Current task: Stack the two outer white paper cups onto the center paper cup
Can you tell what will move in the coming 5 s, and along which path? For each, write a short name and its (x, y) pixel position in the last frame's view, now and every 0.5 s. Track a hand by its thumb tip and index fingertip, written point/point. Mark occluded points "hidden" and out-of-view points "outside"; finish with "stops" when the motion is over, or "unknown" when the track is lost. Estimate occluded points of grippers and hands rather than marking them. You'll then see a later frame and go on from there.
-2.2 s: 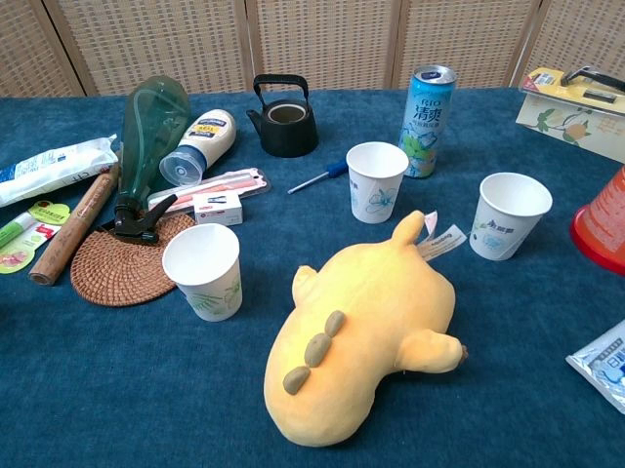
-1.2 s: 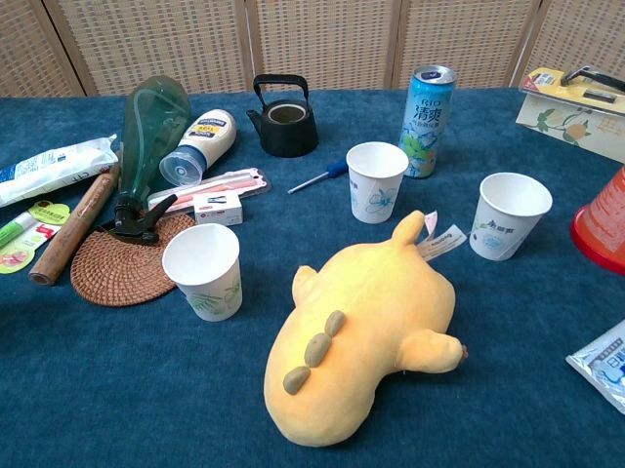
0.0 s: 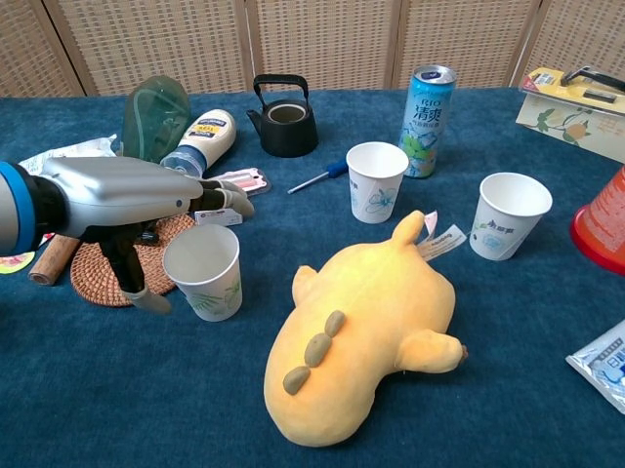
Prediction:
white paper cup with green fern print: (204, 271) (204, 271) (211, 265) (212, 263) (232, 197) (291, 97) (354, 88) (370, 105) (373, 125) (377, 164) (377, 174)
left robot hand: (168, 308)/(251, 212) (186, 306)/(257, 228) (202, 290)/(250, 232) (201, 281)/(244, 224) (224, 212)/(262, 152) (285, 106)/(314, 44) (356, 95)/(374, 35) (375, 115)/(389, 56) (379, 137)/(393, 80) (381, 151)/(402, 77) (304, 101)/(335, 33)

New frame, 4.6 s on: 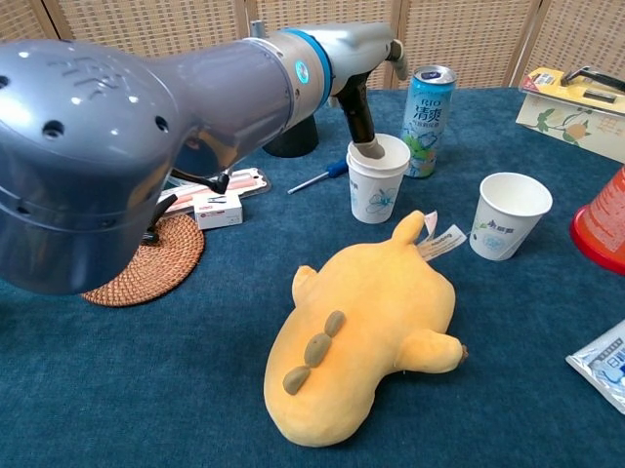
white paper cup with blue print and lettering: (508, 215) (508, 215) (508, 215) (508, 215) (508, 215) (508, 215) (508, 215) (508, 215) (509, 216) (510, 211) (494, 154)
left robot hand: (381, 153)/(403, 76) (285, 88)/(318, 22) outside outside outside outside outside outside outside outside outside
right robot hand: outside outside outside (623, 180)/(609, 68) (593, 210)/(554, 98) (548, 246)/(482, 136) (526, 250)/(468, 149) (514, 251)/(461, 152) (507, 250)/(470, 178) (505, 241)/(479, 191) (488, 185)/(462, 133)

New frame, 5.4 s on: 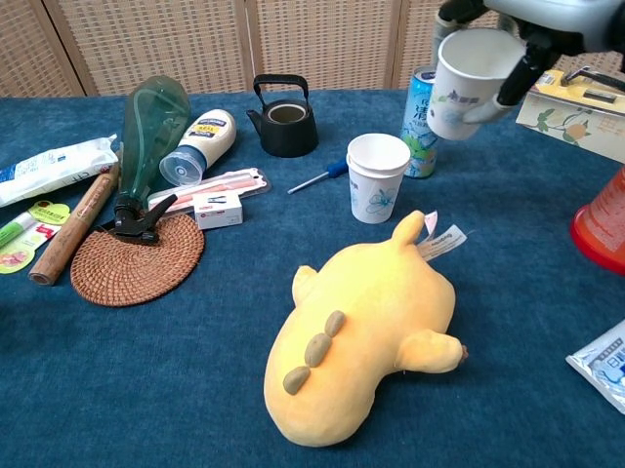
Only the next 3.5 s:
white paper cup with blue print and lettering: (473, 82) (388, 99) (374, 102) (386, 124) (376, 164) stops
right robot hand: (466, 117)/(436, 60) (386, 135)/(358, 71) (374, 132)/(345, 71) (391, 146)/(356, 82) (402, 152)/(350, 63) (454, 118)/(406, 8) outside outside

